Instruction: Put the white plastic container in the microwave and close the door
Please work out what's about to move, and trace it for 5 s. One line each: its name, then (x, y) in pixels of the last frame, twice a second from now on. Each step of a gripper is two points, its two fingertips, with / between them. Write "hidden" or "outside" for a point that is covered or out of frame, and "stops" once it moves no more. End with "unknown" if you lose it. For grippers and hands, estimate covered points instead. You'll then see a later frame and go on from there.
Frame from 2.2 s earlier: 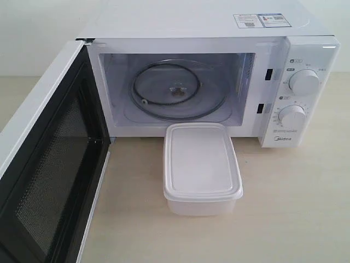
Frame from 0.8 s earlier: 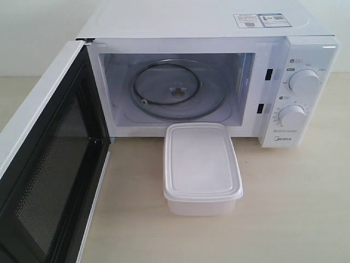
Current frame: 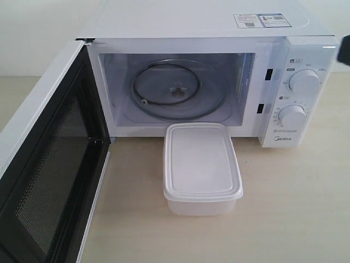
white plastic container: (202, 169) (202, 169) (202, 169) (202, 169) (202, 169) (202, 169) (202, 169) (202, 169) (199, 171) (195, 175) (191, 179)
robot's right gripper: (337, 47)/(337, 48) (274, 77)/(274, 77) (275, 119)/(275, 119) (253, 141)/(254, 142) (228, 152)/(242, 165) (231, 149)/(246, 161) (221, 144)/(238, 154) (218, 146)/(236, 155) (219, 153)/(231, 158) (219, 154)/(228, 158) (217, 162)/(222, 164)

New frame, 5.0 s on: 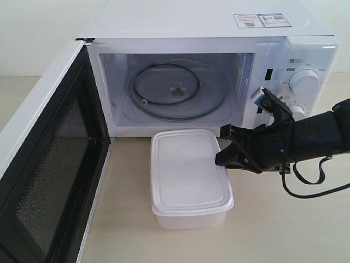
white plastic container: (191, 179) (201, 175) (212, 172) (221, 168) (227, 167) (219, 163) (200, 157) (181, 151) (167, 139) (165, 120) (171, 99)
robot's right gripper: (217, 162)/(222, 164) (234, 180)/(238, 182) (267, 176)/(270, 179) (277, 156)/(279, 161) (293, 164)/(296, 169) (253, 156)/(255, 161) (230, 170)/(232, 175) (226, 145)/(227, 150) (204, 144)/(207, 149) (191, 124)/(194, 129) (192, 102)/(194, 106)

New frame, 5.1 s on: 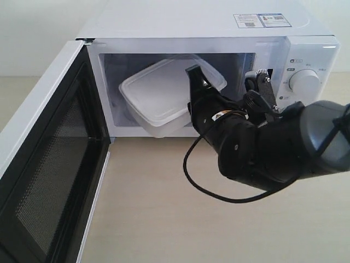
white plastic container: (172, 95) (170, 88) (166, 86) (170, 85) (176, 84) (176, 83) (177, 82) stops
robot's right gripper: (197, 98)/(198, 103) (187, 90)/(189, 95) (188, 86)/(190, 90) (188, 82)/(190, 86) (187, 73)/(193, 88) (171, 104)/(171, 104) (161, 104)/(161, 104) (162, 86)/(162, 86) (147, 101)/(147, 101) (167, 114)/(167, 114) (190, 157)/(190, 157)

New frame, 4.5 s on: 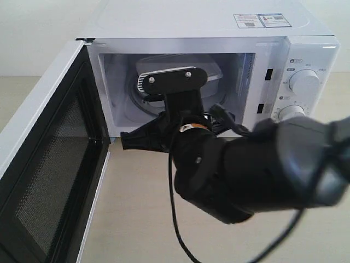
robot's right gripper: (167, 114)/(167, 114) (190, 157)/(190, 157) (185, 174)/(185, 174) (199, 155)/(199, 155) (279, 153)/(279, 153) outside outside outside outside outside outside

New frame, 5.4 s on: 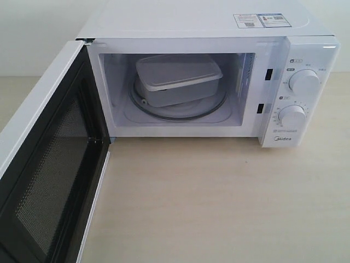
microwave door: (54, 160) (54, 160) (54, 160) (54, 160) (54, 160) (54, 160) (82, 157) (134, 152) (170, 145) (180, 135) (185, 130)
robot's left gripper: outside outside outside outside outside outside (33, 155)/(35, 156) (89, 121)/(91, 121) (111, 79)/(113, 79) (127, 104)/(129, 105) (151, 97)/(153, 97)

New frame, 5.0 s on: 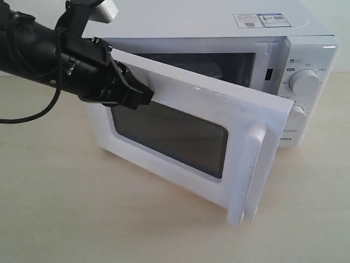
microwave door: (185, 130) (184, 120) (184, 110) (183, 99) stops
robot's left gripper: (151, 97)/(153, 97) (156, 87)/(158, 88) (143, 55)/(145, 56) (94, 49)/(96, 50) (20, 56)/(21, 57) outside outside outside outside outside outside

